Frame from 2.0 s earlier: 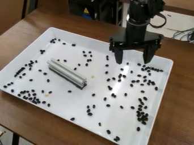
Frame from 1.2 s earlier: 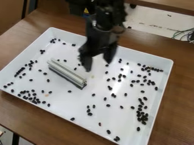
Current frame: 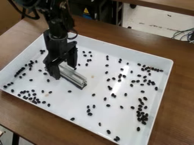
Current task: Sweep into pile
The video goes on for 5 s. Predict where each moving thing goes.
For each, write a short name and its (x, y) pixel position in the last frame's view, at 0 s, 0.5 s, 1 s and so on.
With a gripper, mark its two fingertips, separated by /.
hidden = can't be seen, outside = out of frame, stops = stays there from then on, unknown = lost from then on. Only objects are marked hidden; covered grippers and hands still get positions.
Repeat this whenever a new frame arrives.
silver aluminium sweeper bar: (67, 74) (65, 75) (78, 79) (114, 85) (131, 92) (143, 99) (106, 91) (57, 79) (41, 69) (73, 64) (105, 98)
black beans: (90, 85) (90, 85) (90, 85) (90, 85) (90, 85) (90, 85) (80, 84) (69, 82) (62, 81) stops
black robot gripper: (57, 79)/(73, 68) (58, 83)/(71, 73) (73, 83)/(84, 77) (107, 86)/(121, 83) (124, 93)/(139, 92) (136, 99)/(151, 101) (99, 91)/(113, 92) (50, 78)/(63, 79) (33, 69)/(46, 70) (66, 63)/(79, 65) (100, 93)/(112, 101)

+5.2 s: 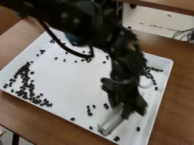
silver aluminium sweeper bar: (117, 115) (131, 118) (140, 104) (146, 92) (142, 84) (119, 74) (76, 59) (52, 50) (49, 47) (66, 57) (98, 85)
black beans: (61, 81) (61, 81) (61, 81) (61, 80) (60, 80) (55, 79) (46, 77) (41, 76) stops
black robot gripper: (113, 109)/(125, 119) (129, 113)/(140, 123) (136, 99)/(148, 107) (141, 89)/(154, 94) (137, 82)/(149, 86) (113, 73)/(125, 75) (70, 58)/(81, 59) (46, 51)/(57, 50) (42, 46)/(55, 46) (60, 57)/(73, 57) (91, 84)/(105, 84)

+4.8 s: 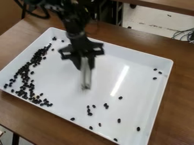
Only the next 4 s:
silver aluminium sweeper bar: (85, 70) (117, 108) (112, 111) (73, 98) (42, 86) (28, 76) (52, 69) (72, 75) (76, 77)
black beans: (40, 77) (40, 77) (40, 77) (37, 76) (34, 75) (30, 74) stops
black robot gripper: (79, 70)/(92, 69) (110, 105)/(125, 107) (106, 109)/(120, 110) (66, 94)/(80, 97) (35, 83)/(48, 85) (21, 73)/(34, 75) (45, 67)/(58, 69) (63, 77)/(79, 77) (61, 75)/(83, 75)

